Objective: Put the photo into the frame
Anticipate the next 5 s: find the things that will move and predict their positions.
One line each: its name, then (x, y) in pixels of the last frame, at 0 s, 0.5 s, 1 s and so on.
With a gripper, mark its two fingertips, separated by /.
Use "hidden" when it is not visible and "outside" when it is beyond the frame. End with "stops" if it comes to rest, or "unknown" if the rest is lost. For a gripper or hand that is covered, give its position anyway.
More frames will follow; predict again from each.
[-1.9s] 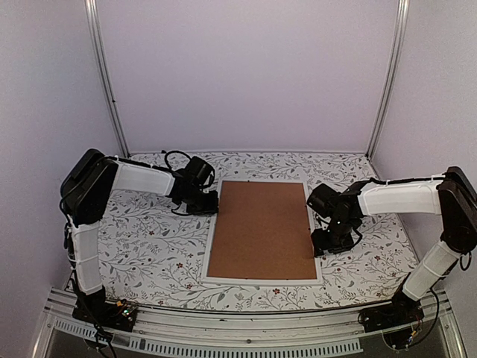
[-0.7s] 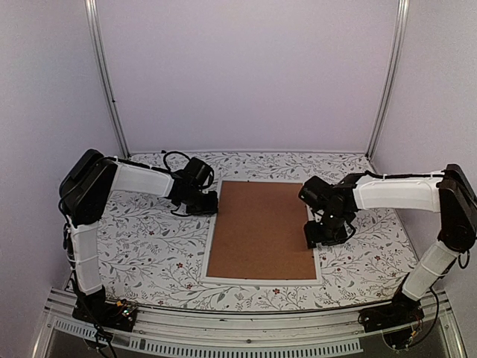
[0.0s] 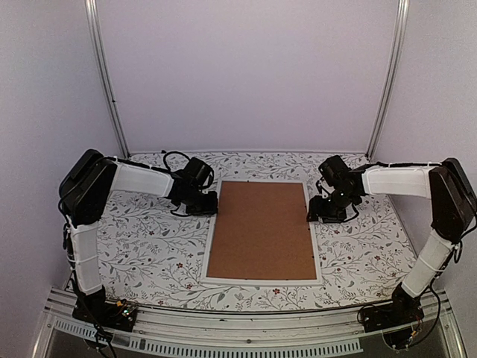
white picture frame with brown backing: (262, 232) (262, 232) (263, 236) (267, 239) stops
robot's left gripper: (213, 212)/(216, 212) (213, 212)/(217, 212) (211, 218)/(214, 218) (208, 212)/(220, 211) (209, 210)/(221, 210) (207, 211)/(220, 210) (207, 210)/(220, 210) (210, 209)/(223, 209) (212, 208)/(226, 210) (218, 210)/(235, 213) (204, 204)/(231, 211)
robot's right gripper: (308, 219)/(324, 221) (307, 219)/(319, 220) (309, 219)/(315, 220) (314, 220)/(318, 221) (317, 224)/(321, 224) stops

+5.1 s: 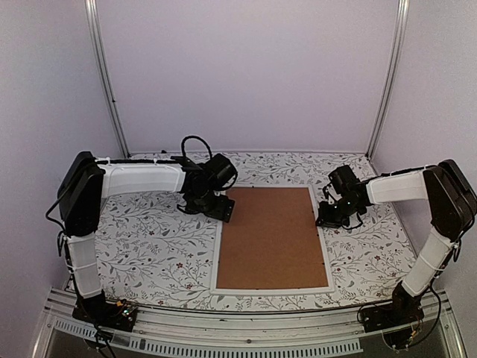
robot's left gripper: (201, 210)/(227, 217) (191, 221)/(218, 229) (192, 225)/(218, 232) (195, 226)/(221, 233) (206, 229)/(232, 237) (195, 231)/(222, 238) (189, 251)/(216, 258) (190, 253)/(217, 261) (201, 256)/(228, 265) (202, 251)/(229, 260) (190, 221)/(216, 223)
robot's right gripper: (317, 224)/(320, 225) (316, 224)/(319, 225) (316, 224)/(319, 225) (316, 224)/(319, 225) (316, 224)/(319, 225) (316, 224)/(319, 225) (316, 224)/(319, 225) (316, 224)/(319, 225) (316, 224)/(319, 225) (316, 224)/(320, 224) (313, 214)/(316, 214)

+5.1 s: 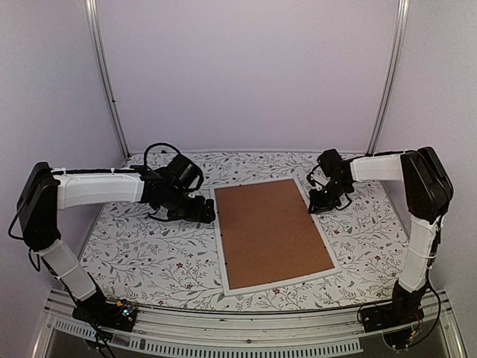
robot's left gripper: (189, 216)/(214, 218) (195, 205)/(217, 210) (197, 203)/(214, 209) (201, 203)/(207, 204) (181, 214)/(186, 214) (192, 256)/(198, 255) (183, 239)/(198, 240) (183, 237)/(199, 239) (185, 240)/(200, 244) (188, 241)/(204, 245) (195, 241)/(211, 246)
robot's right gripper: (311, 211)/(314, 211) (295, 210)/(300, 207) (295, 211)/(304, 208) (313, 211)/(325, 210) (319, 214)/(333, 216) (321, 223)/(335, 226) (325, 221)/(339, 223) stops

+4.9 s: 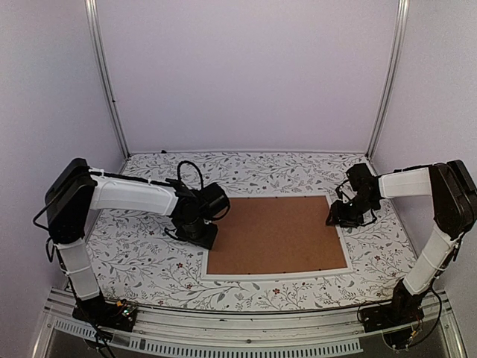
robot's left gripper: (195, 241)/(211, 246) (204, 242)/(221, 248) (194, 235)/(210, 236) (205, 231)/(212, 231) stops
robot's right gripper: (326, 223)/(338, 225) (327, 223)/(338, 225) (326, 210)/(340, 213) (333, 208)/(348, 211) (343, 202)/(356, 203) (338, 209)/(351, 209) (335, 210)/(347, 209) (332, 210)/(344, 208) (330, 212)/(342, 208) (317, 214)/(330, 210) (329, 223)/(342, 220)

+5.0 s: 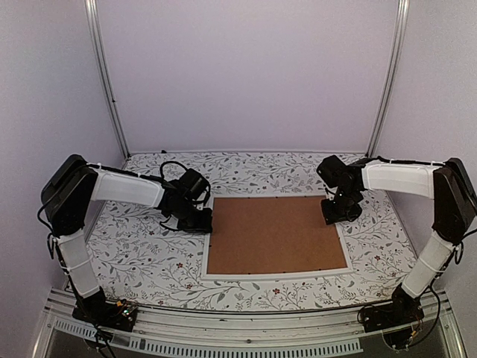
white picture frame with brown backing: (275, 236) (275, 236) (275, 236) (275, 236) (275, 236) (275, 236) (275, 236) (275, 236) (275, 236) (271, 233) (266, 230)
robot's left gripper: (207, 231)/(211, 231) (206, 231)/(211, 231) (206, 231)/(211, 231) (206, 231)/(211, 231) (206, 231)/(211, 231) (206, 231)/(211, 231) (207, 231)/(211, 231) (206, 231)/(212, 231) (194, 222)/(216, 224) (228, 216)/(250, 228) (281, 251)/(292, 270)
robot's right gripper: (328, 222)/(341, 219) (338, 231)/(351, 229) (341, 232)/(355, 230) (342, 236)/(355, 233) (342, 236)/(355, 233) (339, 237)/(352, 234) (333, 240)/(346, 235) (320, 231)/(335, 229) (330, 224)/(343, 226) (333, 224)/(338, 225) (322, 213)/(328, 214)

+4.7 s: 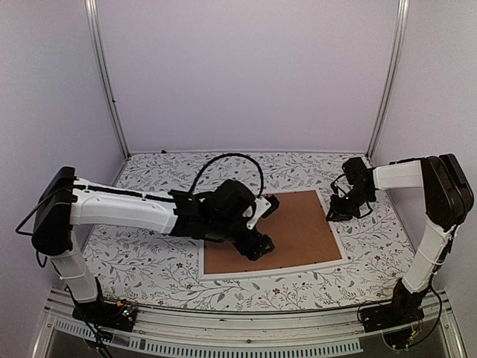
white picture frame with brown backing: (268, 232) (265, 229) (265, 229) (265, 229) (263, 226) (261, 225) (258, 223) (256, 220) (254, 218) (251, 217) (249, 203)
robot's left gripper: (255, 231)/(273, 249) (286, 253)/(295, 271) (293, 259)/(296, 268) (295, 263)/(296, 266) (295, 251)/(296, 254) (291, 253)/(292, 257) (284, 256)/(286, 259) (278, 241)/(287, 261) (274, 238)/(280, 257) (272, 236)/(274, 244) (272, 214)/(274, 221)
robot's right gripper: (328, 219)/(331, 219) (321, 212)/(328, 213) (324, 216)/(336, 218) (327, 220)/(341, 222) (326, 225)/(340, 229) (325, 231)/(333, 237) (327, 228)/(331, 232) (326, 224)/(329, 227) (326, 218)/(328, 222) (325, 211)/(330, 219) (340, 182)/(346, 191)

